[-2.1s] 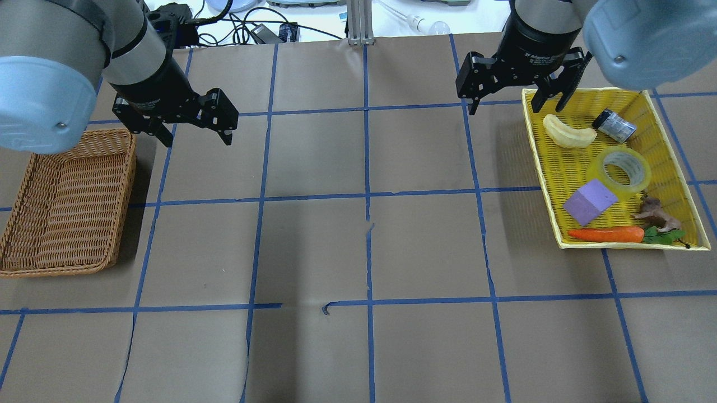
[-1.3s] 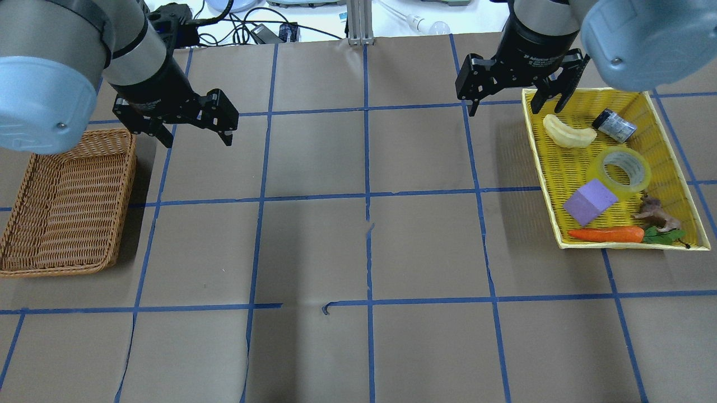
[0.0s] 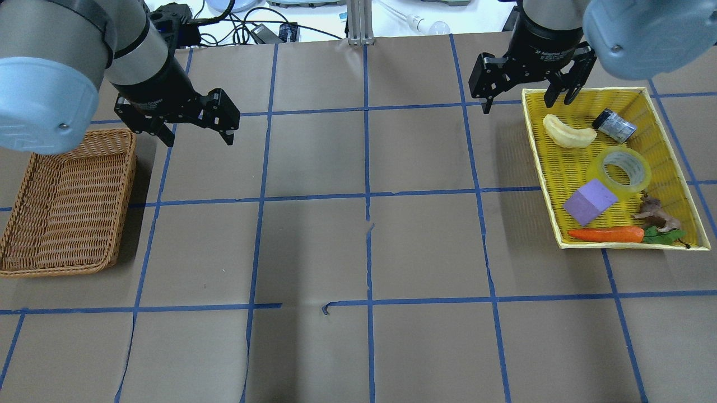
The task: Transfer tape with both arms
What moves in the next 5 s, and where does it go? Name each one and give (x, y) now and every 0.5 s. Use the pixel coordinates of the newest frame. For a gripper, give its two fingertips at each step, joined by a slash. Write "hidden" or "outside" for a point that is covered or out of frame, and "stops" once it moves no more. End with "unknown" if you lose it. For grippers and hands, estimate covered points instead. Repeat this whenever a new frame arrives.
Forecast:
yellow tape roll: (621, 171) (621, 171) (621, 171) (621, 171) (617, 161) (606, 134) (596, 106) (510, 102) (407, 124) (361, 156) (362, 162)
robot's right gripper: (488, 109)/(545, 103) (539, 104)/(590, 93) (612, 117)/(650, 98) (632, 154)/(658, 129) (626, 170)/(641, 155) (635, 158)/(641, 153) (640, 106)/(648, 101) (531, 82)/(540, 79) (408, 123)/(417, 122) (377, 151)/(386, 150) (367, 149)/(396, 145)

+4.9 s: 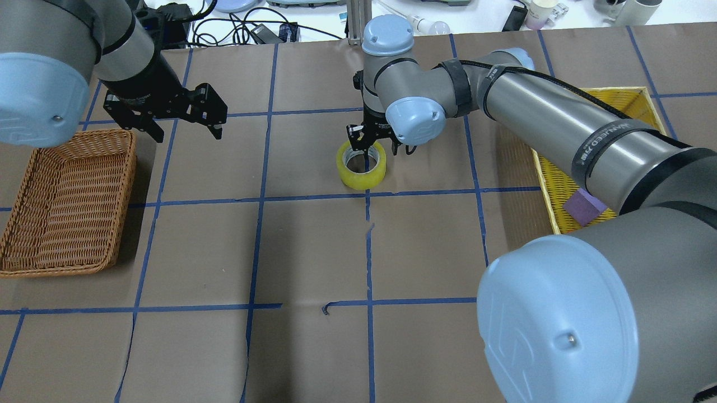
yellow tape roll: (362, 162) (362, 162) (362, 162) (362, 162) (362, 162) (363, 161) (363, 152) (347, 118) (213, 90) (77, 135) (74, 171)
robot's left gripper: (164, 138)/(218, 134) (175, 131)/(225, 126) (238, 118)/(281, 109) (289, 135)/(328, 128) (318, 152)/(354, 148) (327, 161)/(357, 158) (340, 157)/(350, 156) (319, 122)/(328, 120) (183, 89)/(193, 88) (49, 136)/(58, 136) (47, 172)/(56, 172)
robot's right gripper: (369, 154)/(393, 150) (402, 107)/(445, 102) (488, 77)/(542, 73) (504, 77)/(562, 73) stops

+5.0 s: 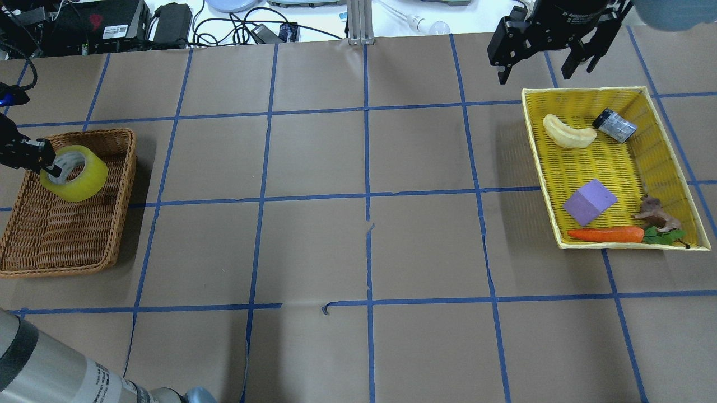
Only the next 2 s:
yellow tape roll: (74, 174) (77, 190) stops
robot's left gripper: (47, 174)/(56, 173) (20, 177)/(49, 172) outside/(46, 126) (79, 103)/(133, 96) (153, 110)/(207, 105)

